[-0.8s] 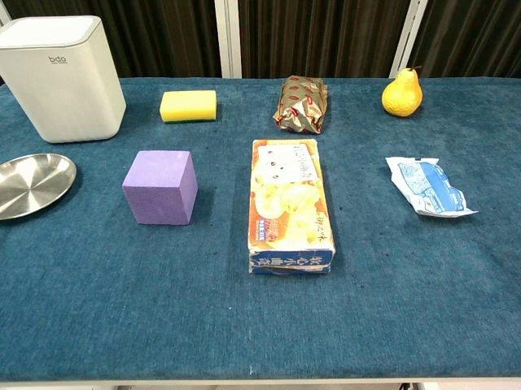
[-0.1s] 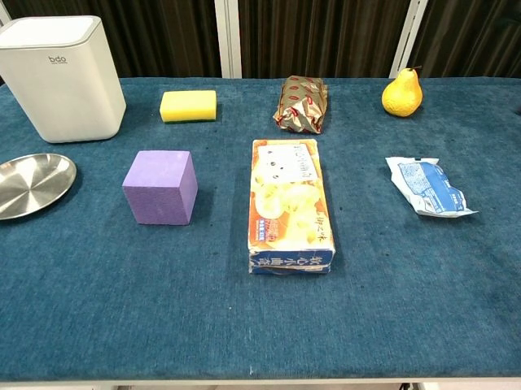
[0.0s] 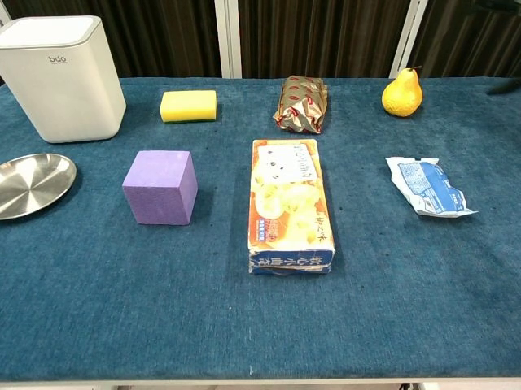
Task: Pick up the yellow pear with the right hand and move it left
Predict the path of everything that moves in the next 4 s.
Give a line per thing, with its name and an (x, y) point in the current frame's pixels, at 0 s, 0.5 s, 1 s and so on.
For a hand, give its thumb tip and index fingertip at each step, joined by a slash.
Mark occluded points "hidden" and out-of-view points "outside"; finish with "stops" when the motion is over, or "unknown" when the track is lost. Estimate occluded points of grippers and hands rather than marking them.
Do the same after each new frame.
yellow pear: (402, 94) (402, 94) (407, 96) (410, 92) (401, 77) (326, 95) (296, 117) (291, 122) (291, 124)
right robot hand: (488, 92)/(466, 11) (428, 93)/(414, 34) (408, 105)/(399, 70) (396, 106)/(391, 84) (384, 89)/(382, 65) (314, 111)/(303, 84) (285, 135)/(268, 105) (286, 126)/(260, 79) (291, 113)/(256, 50)

